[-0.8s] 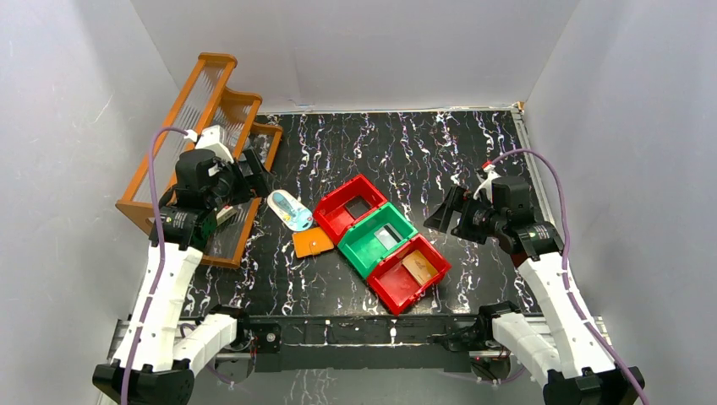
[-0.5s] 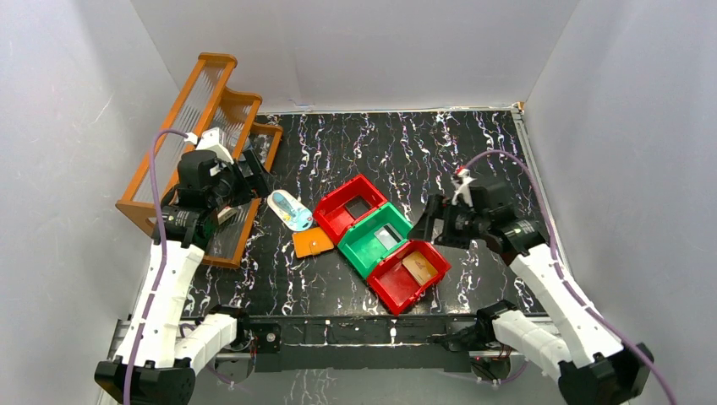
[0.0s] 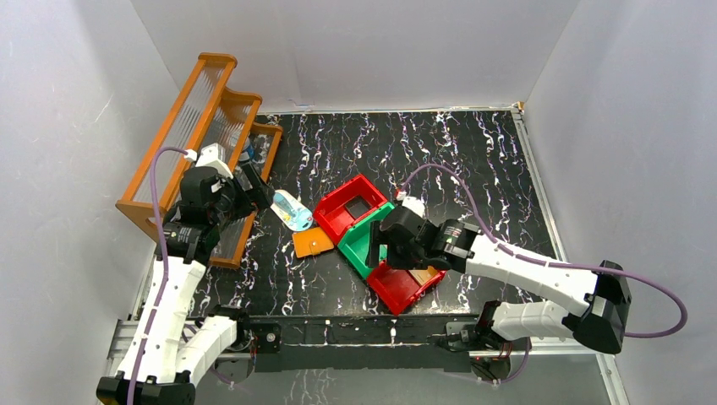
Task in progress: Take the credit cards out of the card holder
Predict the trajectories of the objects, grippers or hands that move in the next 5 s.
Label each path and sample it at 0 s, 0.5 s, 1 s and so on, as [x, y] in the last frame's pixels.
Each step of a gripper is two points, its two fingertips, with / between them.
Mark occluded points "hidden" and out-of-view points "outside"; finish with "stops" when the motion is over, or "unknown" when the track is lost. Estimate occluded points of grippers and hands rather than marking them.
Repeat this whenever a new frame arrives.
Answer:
red and green three-bin tray: [381, 243] [381, 243] [385, 240] [389, 226] [389, 205] [389, 198] stops
orange card holder: [313, 242] [313, 242] [313, 242] [313, 242] [313, 242] [313, 242] [313, 242] [313, 242] [313, 243] [332, 266] [353, 280]
robot's left gripper: [239, 201]/[272, 189] [237, 203]/[270, 192] [237, 202]/[270, 191] [240, 203]/[273, 192] [244, 206]/[277, 195] [249, 216]/[280, 204] [227, 216]/[258, 198] [203, 217]/[235, 196] [181, 227]/[214, 201] [188, 224]/[223, 202] [258, 207]/[288, 202]
robot's right gripper: [368, 261]/[400, 263] [379, 250]/[409, 260] [391, 230]/[420, 243] [396, 204]/[424, 213] [387, 180]/[414, 185] [387, 173]/[415, 176] [339, 191]/[363, 185] [304, 239]/[321, 226] [293, 236]/[310, 227] [330, 271]/[341, 260] [349, 259]/[373, 253]

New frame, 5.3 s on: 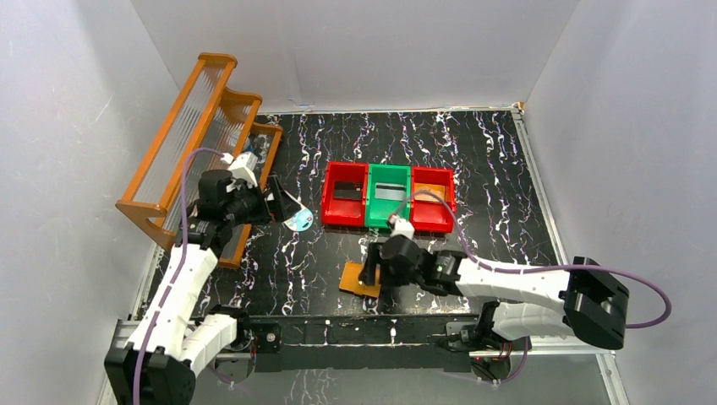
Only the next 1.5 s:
robot's left gripper: [273, 209]/[300, 206] [317, 229]/[341, 230] [336, 242]/[358, 247] [347, 251]/[366, 258]
robot's right gripper: [360, 277]/[381, 276] [353, 293]/[369, 298] [359, 290]/[371, 297] [368, 266]/[379, 272]

